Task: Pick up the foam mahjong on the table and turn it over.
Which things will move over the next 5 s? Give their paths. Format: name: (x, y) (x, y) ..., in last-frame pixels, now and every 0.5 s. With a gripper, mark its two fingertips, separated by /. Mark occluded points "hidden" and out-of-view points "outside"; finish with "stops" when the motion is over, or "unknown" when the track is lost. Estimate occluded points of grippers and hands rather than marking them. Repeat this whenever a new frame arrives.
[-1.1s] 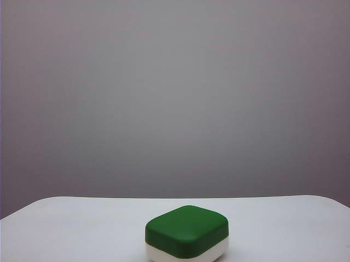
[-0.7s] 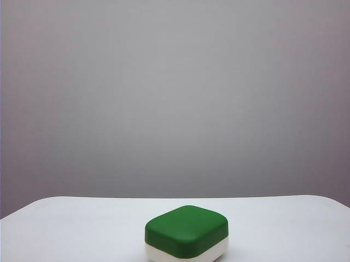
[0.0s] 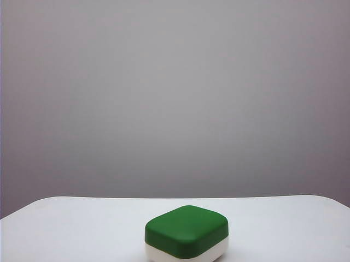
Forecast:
green and white foam mahjong tile: (187, 235) (187, 235) (187, 235) (187, 235) (191, 232) (229, 217) (265, 205) (236, 205) (198, 212) (199, 232) (193, 233)
robot's left gripper: outside (19, 71)/(19, 71) (42, 91)/(42, 91) (46, 92)/(64, 85) (46, 92)/(64, 85) (44, 97)/(63, 90) (44, 98)/(63, 90) (43, 99)/(62, 91) (43, 99)/(62, 91) (41, 105)/(60, 97) (37, 106)/(54, 101)
robot's right gripper: outside (262, 113)/(263, 114) (222, 154)/(238, 165) (213, 186)/(233, 203) (197, 215)/(213, 224) (236, 173)/(238, 174) (274, 175)/(276, 173) (239, 185)/(241, 182) (168, 213)/(179, 202) (154, 161)/(168, 154) (190, 124)/(205, 122)

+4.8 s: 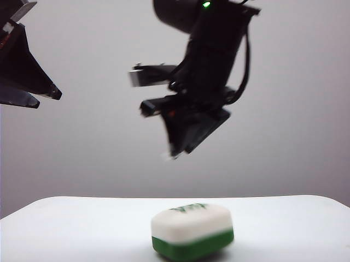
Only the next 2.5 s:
robot's left gripper: (41, 105)/(60, 97) (39, 105)/(47, 104) (15, 63)/(19, 63) outside outside outside
robot's right gripper: (172, 155)/(186, 150) (232, 97)/(241, 98) (307, 62)/(309, 63) outside outside outside

